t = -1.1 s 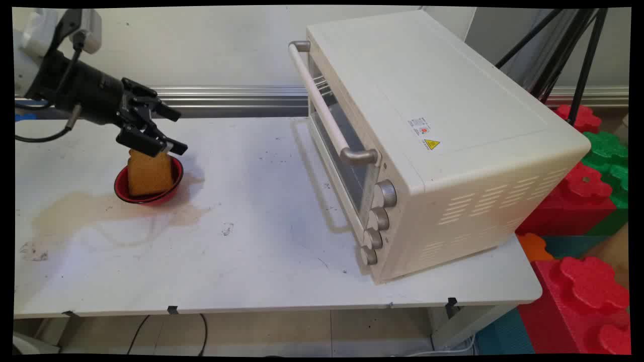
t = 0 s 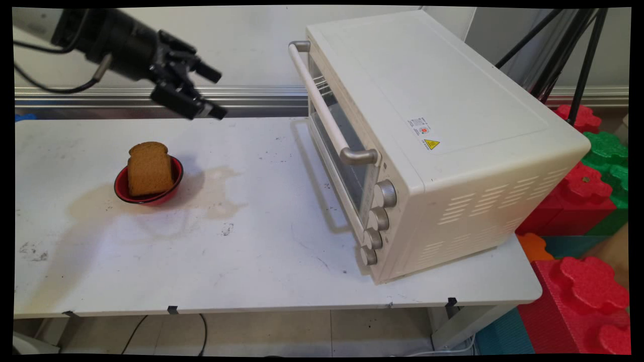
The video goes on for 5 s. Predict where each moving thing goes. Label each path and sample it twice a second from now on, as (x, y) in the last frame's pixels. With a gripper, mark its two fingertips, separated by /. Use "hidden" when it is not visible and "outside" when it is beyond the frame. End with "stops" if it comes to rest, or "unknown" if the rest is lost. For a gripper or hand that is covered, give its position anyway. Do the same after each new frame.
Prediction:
glass oven door with handle: (336, 136) (336, 136) (336, 136) (336, 136) (336, 136) (336, 136) (334, 136) (326, 139) (313, 144) (302, 152) (291, 160)
black robot gripper: (224, 114)/(219, 78) (257, 96)/(250, 61) (291, 81)/(282, 46) (309, 80)/(303, 54) (322, 80)/(321, 71) (329, 86)/(329, 79) (328, 95)/(330, 88) (312, 105)/(313, 98) (288, 116)/(289, 109) (268, 133)/(270, 126) (250, 151)/(252, 144)

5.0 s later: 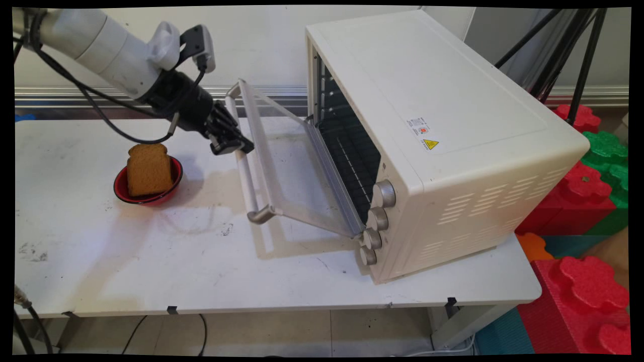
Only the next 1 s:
glass oven door with handle: (291, 160) (285, 168) (282, 177)
black robot gripper: (250, 151)/(252, 144) (239, 163)/(240, 155) (230, 172)/(231, 165)

